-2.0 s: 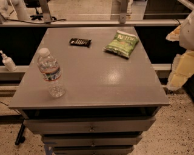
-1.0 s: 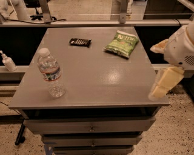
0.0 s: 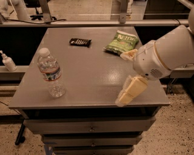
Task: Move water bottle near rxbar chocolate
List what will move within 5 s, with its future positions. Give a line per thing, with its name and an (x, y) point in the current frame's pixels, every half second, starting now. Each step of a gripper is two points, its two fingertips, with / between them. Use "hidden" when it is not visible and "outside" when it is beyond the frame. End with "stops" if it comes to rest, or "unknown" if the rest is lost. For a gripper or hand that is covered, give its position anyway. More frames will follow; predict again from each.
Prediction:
clear plastic water bottle: (51, 73) (51, 73) (51, 73) (51, 73) (51, 73) (51, 73) (52, 71) (58, 68) (73, 59) (82, 50) (80, 47)
robot gripper: (118, 104)/(121, 56) (103, 103)/(110, 55) (79, 101)/(89, 56) (62, 101)/(76, 59) (49, 100)/(67, 61) (43, 91)/(59, 64) (43, 83)/(54, 68) (51, 79)/(61, 65) (66, 70)/(75, 56) (76, 61)/(85, 47) (73, 58)/(82, 44)

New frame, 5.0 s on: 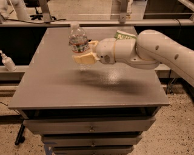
clear plastic water bottle: (80, 47) (78, 34) (80, 21) (86, 18) (91, 19) (93, 21) (95, 22) (94, 25) (94, 27) (95, 27) (96, 27)
robot gripper: (73, 58)/(82, 44) (72, 44)/(80, 32) (74, 31)/(82, 19) (81, 27)/(88, 16) (86, 27)/(93, 17) (88, 28)/(95, 19) (90, 30)/(97, 21) (89, 33)/(96, 24) (89, 34)/(96, 25) (89, 36)/(98, 24) (88, 40)/(100, 22)

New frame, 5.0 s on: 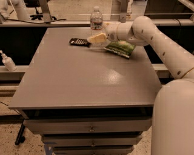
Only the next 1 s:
robot gripper: (88, 40)/(100, 22) (94, 40)/(109, 20) (99, 39)/(118, 18)

